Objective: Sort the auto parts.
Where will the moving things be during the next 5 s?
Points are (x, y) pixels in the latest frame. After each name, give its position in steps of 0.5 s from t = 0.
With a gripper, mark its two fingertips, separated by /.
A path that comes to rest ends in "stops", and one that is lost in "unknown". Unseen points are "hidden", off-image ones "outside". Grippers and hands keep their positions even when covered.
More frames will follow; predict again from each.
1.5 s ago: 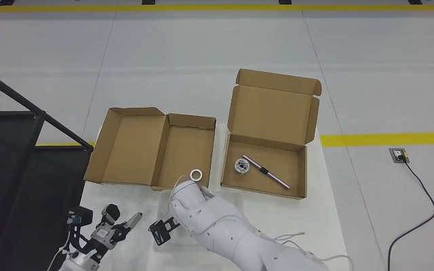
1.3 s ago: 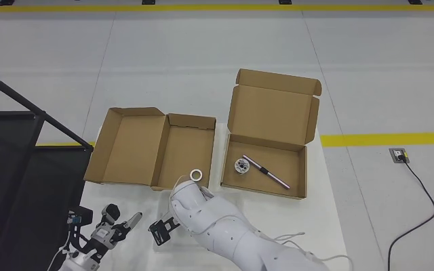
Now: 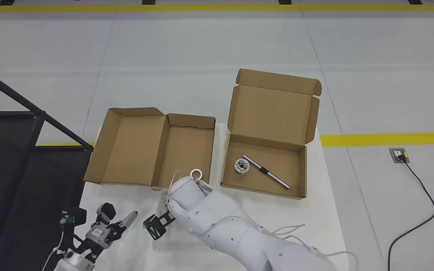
round gray metal part: hidden (165, 205) (164, 207) (165, 203) (178, 175) (188, 171) (197, 175) (202, 177) stops
left gripper: (109, 207)/(136, 212) (108, 207)/(135, 212) (111, 207)/(138, 212) (101, 203)/(127, 206) (83, 201)/(108, 201) (79, 201)/(104, 200) stops
right gripper: (170, 201)/(176, 210) (163, 201)/(169, 210) (159, 202)/(166, 212) (163, 199)/(167, 208) (174, 171)/(177, 181) (184, 167)/(187, 177) (194, 169)/(195, 180) (200, 171)/(201, 182) (199, 170)/(200, 182) (193, 166)/(196, 182) (187, 161)/(192, 183)

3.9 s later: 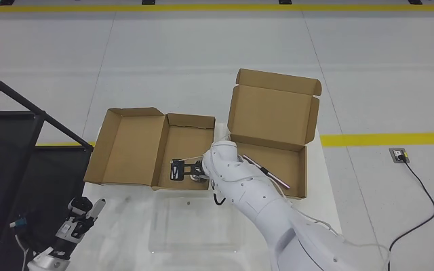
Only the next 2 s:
right gripper: (200, 171)/(201, 182) (194, 166)/(197, 182) (188, 162)/(193, 183) (184, 159)/(191, 184) (190, 163)/(197, 188)

